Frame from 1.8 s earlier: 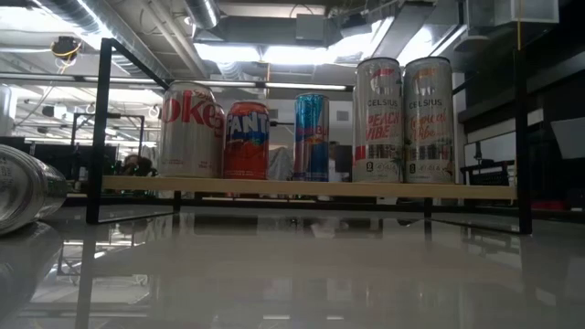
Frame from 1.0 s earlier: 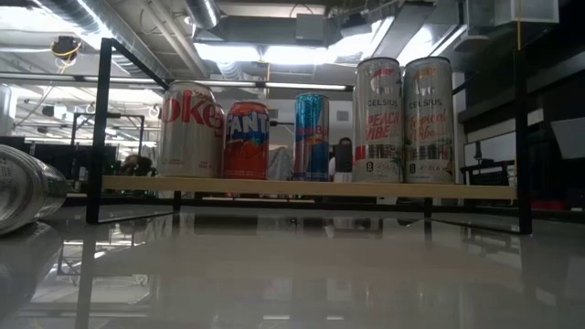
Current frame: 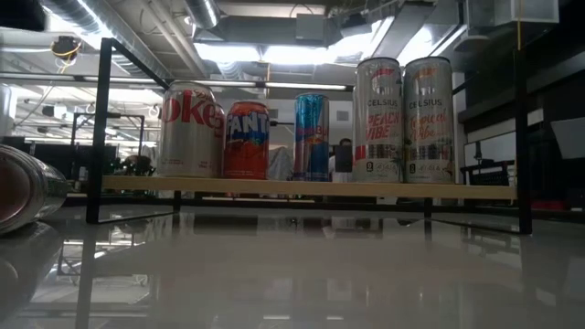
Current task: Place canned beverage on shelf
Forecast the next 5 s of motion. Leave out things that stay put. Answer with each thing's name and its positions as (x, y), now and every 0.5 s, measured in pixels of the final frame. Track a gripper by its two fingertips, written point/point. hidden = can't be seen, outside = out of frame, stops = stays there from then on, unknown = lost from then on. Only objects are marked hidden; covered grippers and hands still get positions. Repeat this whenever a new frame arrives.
orange Fanta can: hidden (38, 87) (218, 37) (232, 58) (247, 79) (251, 103) (240, 119) (238, 122) (240, 122) (244, 122) (246, 123)
robot's left gripper: outside (47, 77)/outside (211, 35)/outside (251, 59)/(246, 31) (246, 79)/(238, 60) (249, 96)/(240, 80) (238, 111)/(228, 96) (239, 111)/(229, 98) (241, 111)/(232, 98) stops
robot's right gripper: outside outside outside outside outside outside outside/(347, 15) (365, 1)/(349, 23) stops

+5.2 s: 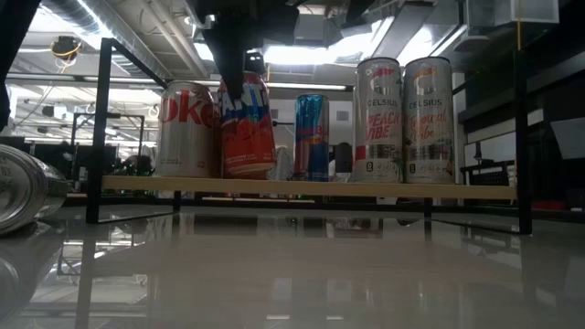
robot's left gripper: (245, 112)/(236, 99) (245, 111)/(235, 97) (245, 111)/(236, 98) (254, 73)/(246, 52) outside outside outside outside outside outside outside
robot's right gripper: (365, 0)/(349, 23) (365, 0)/(349, 23) (365, 0)/(349, 23) outside/(366, 8) outside outside outside outside outside outside outside

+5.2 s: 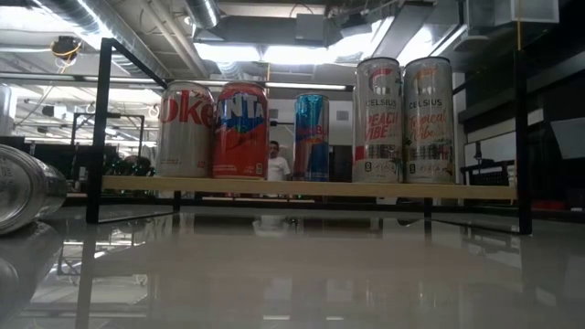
silver Diet Coke can: hidden hidden hidden hidden hidden hidden hidden (574, 142) (500, 148) (464, 145) (467, 146)
robot's right gripper: outside outside outside outside outside outside outside outside (469, 107)/(452, 135) (444, 102)/(436, 134) (446, 101)/(437, 134)

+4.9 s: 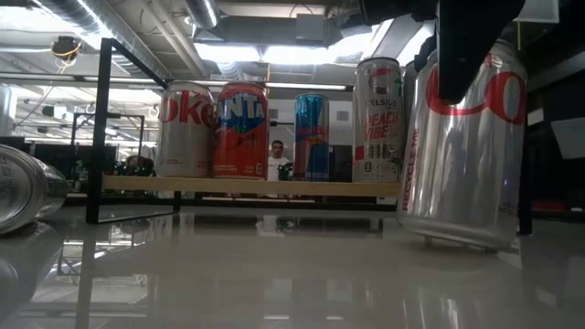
silver Diet Coke can: (464, 145) (478, 150) (479, 150) (483, 148) (484, 148) (485, 148) (485, 148) (487, 148) (488, 148) (488, 148) (472, 141)
robot's right gripper: (446, 101)/(437, 134) (454, 90)/(440, 134) (479, 84)/(423, 127) (546, 75)/(405, 105) (573, 97)/(417, 102) (567, 103)/(416, 101) (572, 97)/(417, 106) (578, 101)/(423, 109) (570, 112)/(416, 115) (560, 144)/(415, 139) (538, 141)/(428, 137)

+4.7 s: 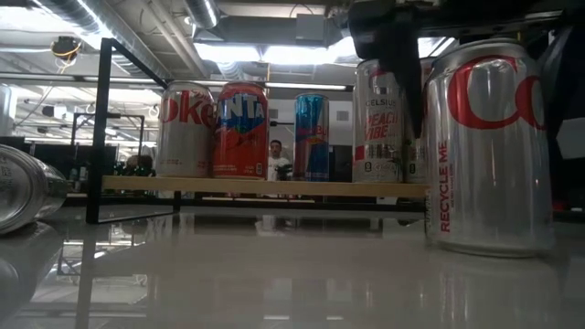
silver Diet Coke can: (488, 148) (458, 134) (348, 74) (268, 42) (236, 36) (209, 46) (212, 97) (230, 112) (234, 117) stops
robot's left gripper: outside outside outside outside outside outside (124, 6)/outside (128, 9)/outside stops
robot's right gripper: (553, 144)/(421, 139) (520, 126)/(403, 128) (409, 39)/(337, 73) (276, 7)/(268, 46) (248, 9)/(244, 42) (220, 28)/(218, 54) (230, 85)/(224, 95) (249, 107)/(239, 115) (248, 108)/(238, 116) (249, 112)/(238, 120) (249, 116)/(239, 120)

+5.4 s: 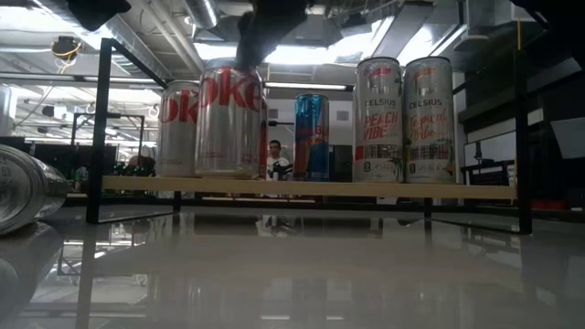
robot's right gripper: (239, 71)/(231, 83) outside/(226, 23) outside/(312, 41) outside/(364, 34) outside/(256, 6) (267, 58)/(277, 77) (252, 98)/(271, 108) (229, 79)/(254, 96) (235, 82)/(260, 97) (253, 101)/(276, 114) (256, 98)/(272, 117)

